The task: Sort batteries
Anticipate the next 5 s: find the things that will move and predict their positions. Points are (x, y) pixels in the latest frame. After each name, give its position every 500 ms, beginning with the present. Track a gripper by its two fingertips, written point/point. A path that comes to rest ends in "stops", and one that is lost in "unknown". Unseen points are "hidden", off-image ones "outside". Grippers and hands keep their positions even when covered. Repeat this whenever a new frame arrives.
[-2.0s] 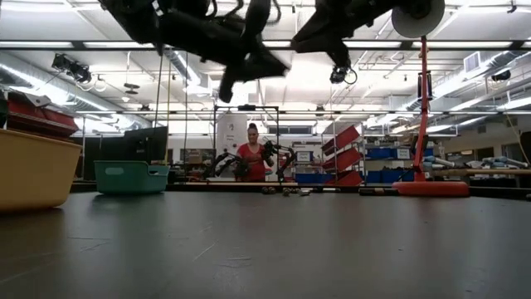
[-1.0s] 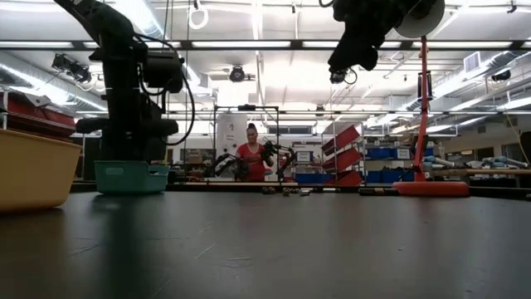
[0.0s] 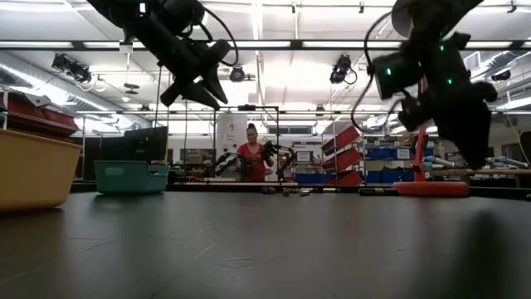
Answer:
robot's left gripper: (221, 107)/(228, 102) (219, 110)/(226, 105) (218, 112)/(225, 106) (219, 111)/(226, 105) (225, 105)/(232, 99) (229, 98)/(236, 91) (241, 82)/(245, 73) (244, 77)/(246, 68) (247, 80)/(250, 72) stops
robot's right gripper: (484, 166)/(481, 169) (512, 179)/(515, 180) (516, 176)/(525, 179) (501, 169)/(509, 170) (497, 167)/(508, 168) (487, 171)/(497, 171) (480, 173)/(496, 171) (499, 167)/(519, 160) (506, 169)/(514, 165) outside outside/(528, 187)

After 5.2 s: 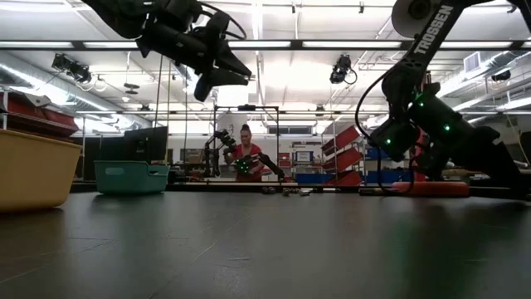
black and copper battery: hidden hidden hidden hidden hidden hidden (526, 199) (526, 199) (526, 199) (521, 200) (454, 188)
robot's right gripper: (529, 191)/(526, 189) outside (523, 187)/outside outside outside outside (508, 197)/(517, 196) (468, 170)/(478, 170) (526, 188)/outside outside (463, 196)/(464, 196)

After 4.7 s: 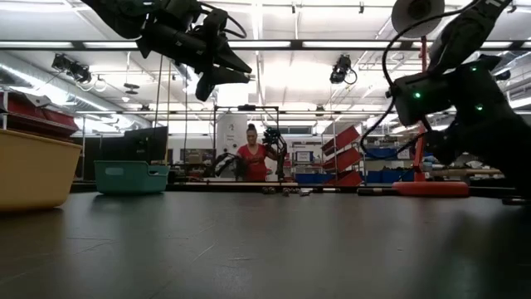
black and copper battery: (517, 201) (412, 179) (339, 102) (277, 42) (271, 41) (244, 63) (166, 138) hidden hidden hidden hidden
robot's left gripper: (248, 80)/(251, 71) (248, 80)/(251, 70) (257, 60)/(260, 45) (270, 44)/(271, 21) (281, 47)/(282, 27) (267, 55)/(267, 53) (166, 141)/(168, 140) (129, 178)/(133, 178) (140, 169)/(148, 168) (193, 133)/(200, 127) (207, 122)/(214, 115)
robot's right gripper: outside (406, 177)/(407, 178) (297, 86)/(298, 88) (275, 45)/(276, 47) (271, 38)/(271, 40) (275, 42)/(280, 55) (287, 59)/(294, 71) (286, 58)/(292, 70) (284, 55)/(290, 67) (283, 71)/(290, 80) (292, 92)/(298, 97)

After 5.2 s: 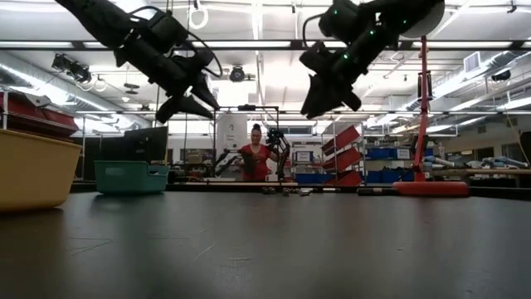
black battery with light label: (371, 192) (371, 192) (371, 192) (371, 192) (371, 192) (371, 192) (371, 192) (352, 173) (303, 126) (273, 69) (262, 44)
robot's left gripper: (213, 116)/(220, 108) (222, 111)/(228, 102) (227, 109)/(233, 100) (228, 107)/(234, 98) (227, 109)/(233, 99) (227, 109)/(233, 100) (227, 109)/(233, 100) (228, 106)/(234, 97) (238, 92)/(243, 81) (249, 65)/(254, 52) (257, 58)/(262, 38)
robot's right gripper: (302, 113)/(308, 118) (345, 163)/(353, 167) (362, 169)/(370, 171) (349, 156)/(357, 158) (355, 170)/(357, 170) (361, 188)/(361, 187) (367, 201)/(367, 201) (352, 187)/(353, 188) (306, 136)/(307, 138) (265, 55)/(266, 58) (255, 34)/(256, 38)

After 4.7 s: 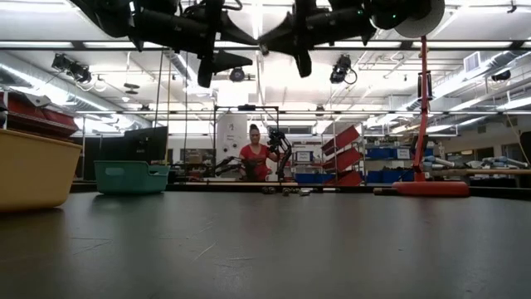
robot's left gripper: (252, 61)/(257, 43) (262, 56)/(265, 40) (265, 45)/(265, 41) (168, 65)/(168, 59) outside outside outside outside (224, 73)/(225, 54) (226, 77)/(227, 59) (226, 75)/(228, 58)
robot's right gripper: (259, 41)/(260, 44) (253, 33)/(254, 36) (252, 26)/(254, 37) (258, 35)/(261, 54) (266, 57)/(269, 72) (266, 57)/(269, 71) (266, 58)/(269, 72) (287, 115)/(292, 122) (355, 164)/(361, 165) (373, 191)/(377, 189) (376, 188)/(379, 188)

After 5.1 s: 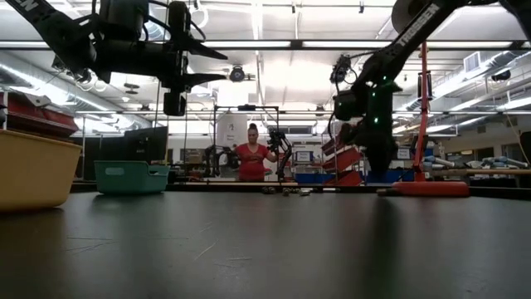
black and copper battery: (390, 192) (397, 194) (411, 194) (413, 196) (415, 198) (418, 199) (425, 198) (432, 197) (434, 197) (387, 164) (297, 68)
robot's left gripper: (226, 76)/(228, 58) (226, 76)/(228, 58) (226, 75)/(228, 57) (226, 75)/(228, 57) (225, 79)/(227, 61) (223, 91)/(226, 74) (225, 75)/(226, 57) (225, 75)/(225, 57) (225, 77)/(226, 59) (225, 77)/(226, 59) (231, 64)/(231, 45)
robot's right gripper: (376, 181)/(379, 181) (384, 169)/(381, 171) (405, 207)/(400, 206) (386, 199)/(386, 199) (391, 155)/(390, 159) (392, 150)/(390, 158) (418, 167)/(419, 171) (426, 201)/(432, 201) (430, 206)/(432, 206) (384, 170)/(385, 172) (282, 52)/(283, 56)

